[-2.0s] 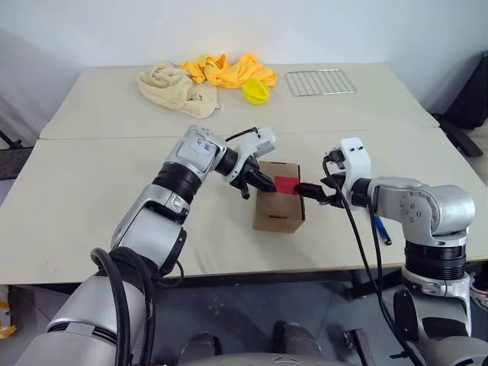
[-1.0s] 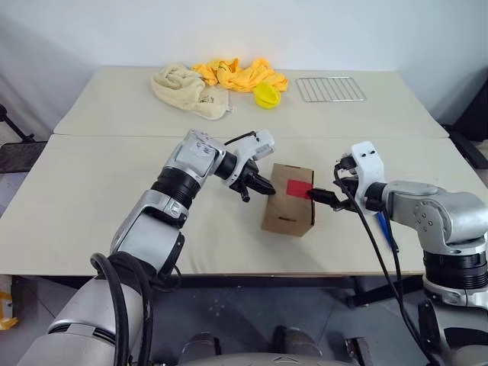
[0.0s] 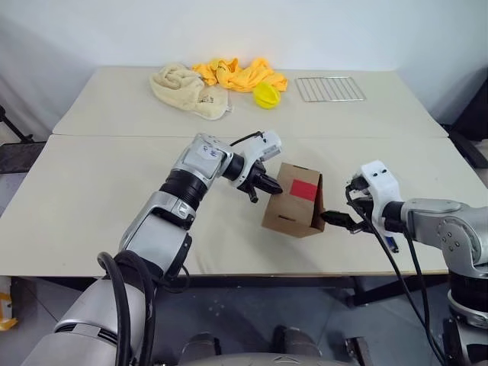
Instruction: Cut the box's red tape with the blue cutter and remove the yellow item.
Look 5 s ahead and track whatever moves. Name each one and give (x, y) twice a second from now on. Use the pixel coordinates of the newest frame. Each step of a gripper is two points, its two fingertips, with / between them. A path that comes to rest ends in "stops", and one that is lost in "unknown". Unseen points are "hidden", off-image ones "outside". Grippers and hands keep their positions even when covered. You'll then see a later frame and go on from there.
cardboard box with red tape: (294, 200) (299, 202) (300, 202) (294, 201) (288, 200) (288, 199) (294, 198) (305, 191) (312, 177) (313, 180) (314, 186)
left gripper: (282, 191)/(281, 188) (283, 191)/(281, 188) (282, 191)/(281, 188) (277, 191)/(275, 188) (274, 191)/(272, 188) (277, 191)/(275, 188) (285, 190)/(284, 187) (289, 188)/(287, 185) (275, 194)/(274, 191) (257, 170)/(255, 167) (291, 159)/(290, 156)
right gripper: (320, 216)/(322, 213) (327, 233)/(329, 230) (326, 217)/(327, 215) (313, 196)/(314, 194) (302, 197)/(303, 194) (297, 204)/(298, 201) (303, 205)/(303, 202) (315, 196)/(316, 193) (321, 175)/(322, 172) (321, 176)/(322, 172) (319, 181)/(320, 178)

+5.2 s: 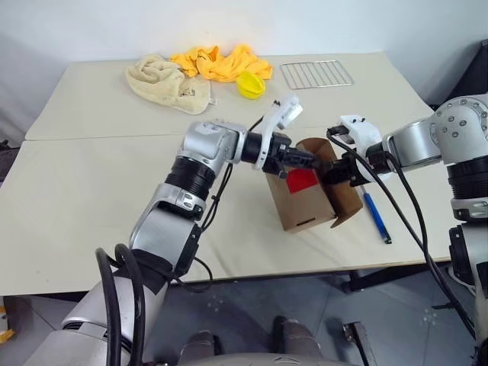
cardboard box with red tape: (314, 185) (312, 187) (310, 191) (308, 198) (305, 201) (297, 196) (290, 189) (306, 197) (296, 211) (297, 211) (296, 205)
yellow plush toy: hidden (298, 197) (289, 200) (275, 204) (269, 205) (264, 203) (254, 202) (260, 207) (257, 207) (258, 207) (268, 182)
left gripper: (320, 164)/(319, 160) (317, 172)/(316, 167) (295, 177)/(293, 173) (266, 182)/(265, 179) (256, 185)/(255, 181) (255, 186)/(253, 182) (252, 188)/(250, 184) (262, 177)/(261, 173) (256, 156)/(255, 147) (255, 209)/(264, 181) (267, 182)/(271, 162)
right gripper: (319, 181)/(320, 177) (322, 179)/(323, 176) (328, 186)/(328, 182) (333, 197)/(334, 194) (329, 201)/(331, 198) (328, 193)/(336, 188) (339, 176)/(363, 164) (367, 154)/(395, 136) (386, 193)/(410, 163) (386, 240)/(403, 201) (388, 232)/(407, 191)

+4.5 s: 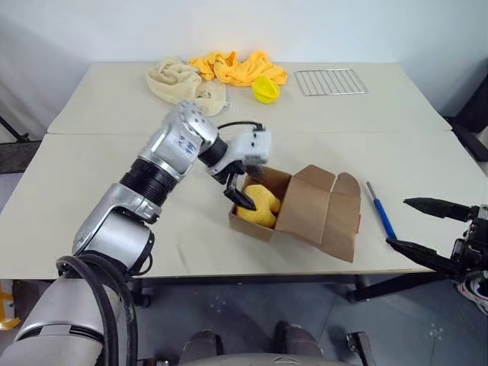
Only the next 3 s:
cardboard box with red tape: (297, 211) (296, 205) (295, 198) (284, 189) (283, 189) (281, 189) (276, 188)
yellow plush toy: (258, 207) (268, 182) (279, 158) (257, 136) (172, 165) (146, 159) (149, 163)
left gripper: (255, 209)/(264, 181) (267, 182)/(271, 162) (278, 156)/(279, 143) (257, 135)/(255, 130) (175, 163)/(172, 159) (159, 156)/(141, 145) (172, 160)/(145, 142)
right gripper: (386, 240)/(403, 201) (388, 232)/(407, 191) (390, 223)/(412, 181) (393, 181)/(410, 142) (384, 177)/(391, 138) (383, 166)/(385, 127) (377, 173)/(378, 137)

